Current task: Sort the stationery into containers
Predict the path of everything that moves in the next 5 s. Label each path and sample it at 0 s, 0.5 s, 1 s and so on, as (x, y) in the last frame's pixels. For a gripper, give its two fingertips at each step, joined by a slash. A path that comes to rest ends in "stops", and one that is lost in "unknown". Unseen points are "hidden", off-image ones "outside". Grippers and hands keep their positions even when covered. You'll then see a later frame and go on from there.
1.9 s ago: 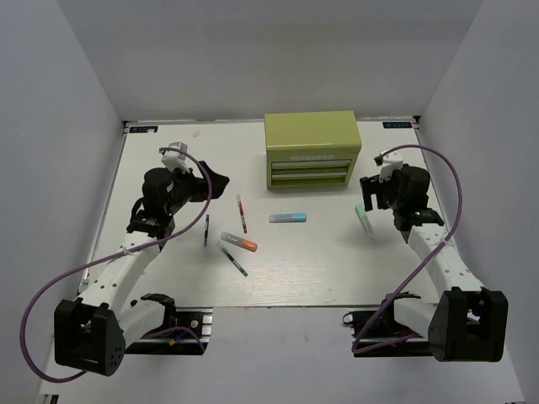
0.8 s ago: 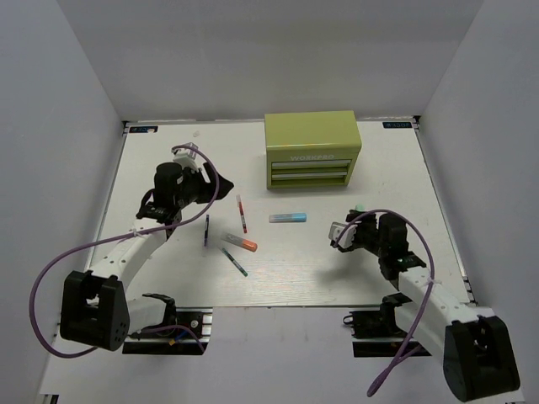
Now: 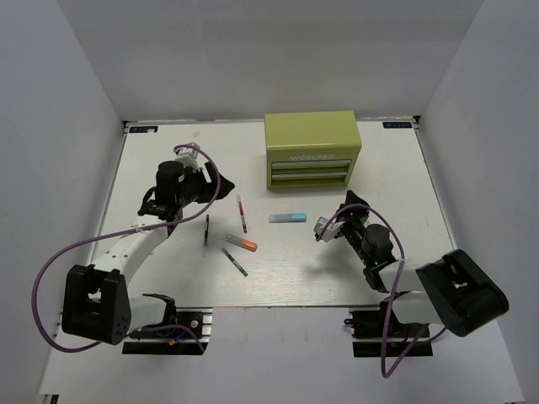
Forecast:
robot's right gripper: (341, 202)/(348, 191) (337, 202)/(340, 194) (326, 191)/(329, 183) (314, 175)/(317, 168) (311, 171)/(314, 164) (311, 171)/(314, 163) (312, 170)/(314, 163) (313, 168)/(316, 161) (314, 164)/(316, 160) stops

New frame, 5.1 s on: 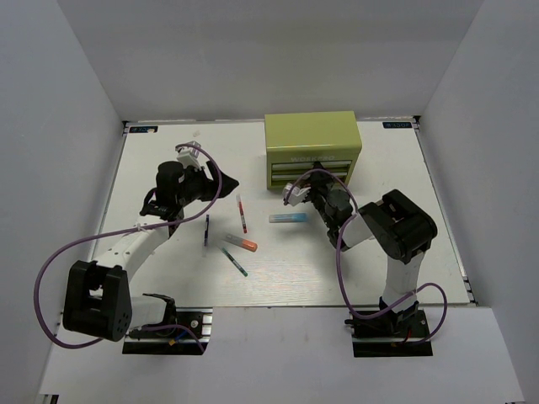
robot's left gripper: (222, 184)/(238, 182) (238, 168)/(251, 166) (252, 165)/(266, 165) (255, 166)/(270, 167) (255, 166)/(270, 167) (254, 166)/(270, 167) (256, 166)/(271, 168) (256, 166)/(271, 168) (256, 167)/(271, 168) (257, 165)/(272, 167) (258, 163)/(273, 164)
robot's right gripper: (316, 165)/(317, 163) (325, 182)/(325, 182) (322, 181)/(327, 169) (316, 176)/(320, 166) (314, 173)/(317, 163) (313, 173)/(317, 163) (314, 172)/(317, 162) (314, 172)/(318, 162) (315, 170)/(319, 160) (318, 160)/(318, 160) (318, 164)/(318, 164)

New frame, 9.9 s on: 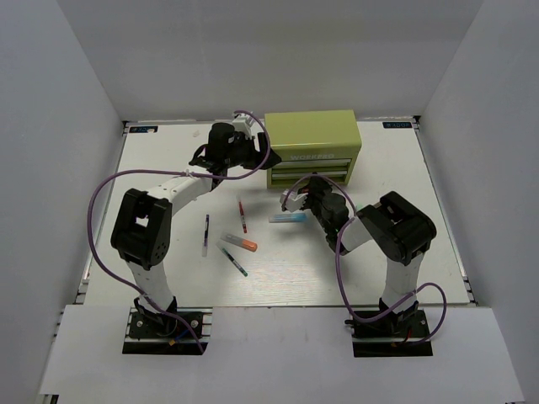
robot's left gripper: (265, 157)/(280, 159) (264, 162)/(279, 164) (257, 170)/(273, 173) (271, 171)/(285, 171) (265, 172)/(280, 172) (259, 177)/(275, 176) (262, 181)/(278, 180) (261, 179)/(277, 179) stops
robot's right gripper: (313, 173)/(313, 173) (316, 180)/(320, 172) (319, 168)/(335, 156) (314, 184)/(316, 183) (312, 198)/(322, 190) (318, 206)/(321, 201) (309, 188)/(311, 183) (302, 171)/(304, 166) (303, 167)/(305, 162) (304, 164)/(305, 160) (305, 161)/(306, 160)

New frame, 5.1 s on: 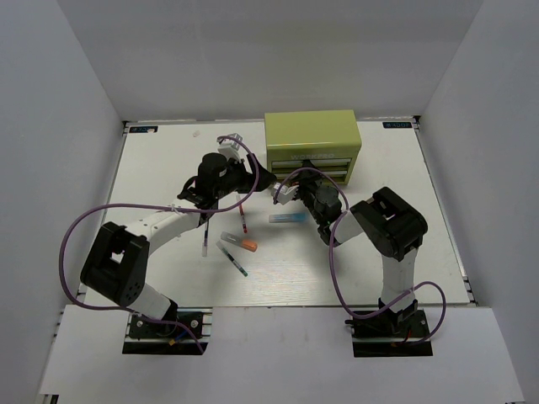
robot's left gripper: (258, 177)/(275, 176) (260, 170)/(277, 170) (260, 155)/(279, 156) (260, 153)/(279, 154) (260, 153)/(279, 154) (260, 152)/(279, 154) (250, 160)/(270, 161) (231, 187)/(252, 184) (231, 200)/(245, 197) (239, 200)/(256, 200) (243, 199)/(259, 201)
robot's right gripper: (305, 161)/(306, 160) (306, 162)/(306, 161) (306, 163)/(306, 161) (307, 169)/(307, 167) (307, 175)/(308, 174) (309, 184)/(312, 176) (321, 206)/(325, 194) (336, 192)/(347, 184) (329, 230)/(341, 216) (353, 237)/(364, 229) (362, 225)/(376, 220)

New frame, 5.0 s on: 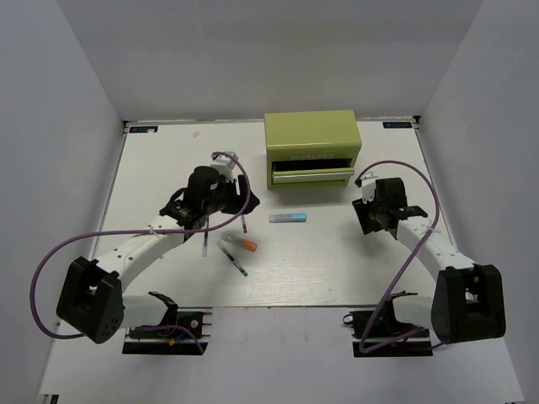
green highlighter: hidden hidden hidden (356, 220) (349, 203) (330, 160) (311, 164) (307, 166) hidden hidden hidden
robot's left gripper: (242, 198)/(259, 201) (245, 199)/(262, 202) (249, 200)/(268, 204) (253, 201)/(272, 206) (253, 198)/(272, 203) (252, 199)/(272, 203) (253, 200)/(273, 204) (253, 200)/(273, 204) (253, 200)/(272, 204) (250, 203)/(270, 206) (239, 226)/(250, 223)
robot's right gripper: (362, 225)/(376, 220) (360, 226)/(372, 222) (359, 228)/(368, 225) (359, 231)/(364, 229) (351, 212)/(353, 206) (333, 159)/(334, 152) (315, 167)/(315, 161) (313, 163)/(314, 157) (314, 168)/(315, 157) (313, 165)/(314, 158) (298, 223)/(295, 207)

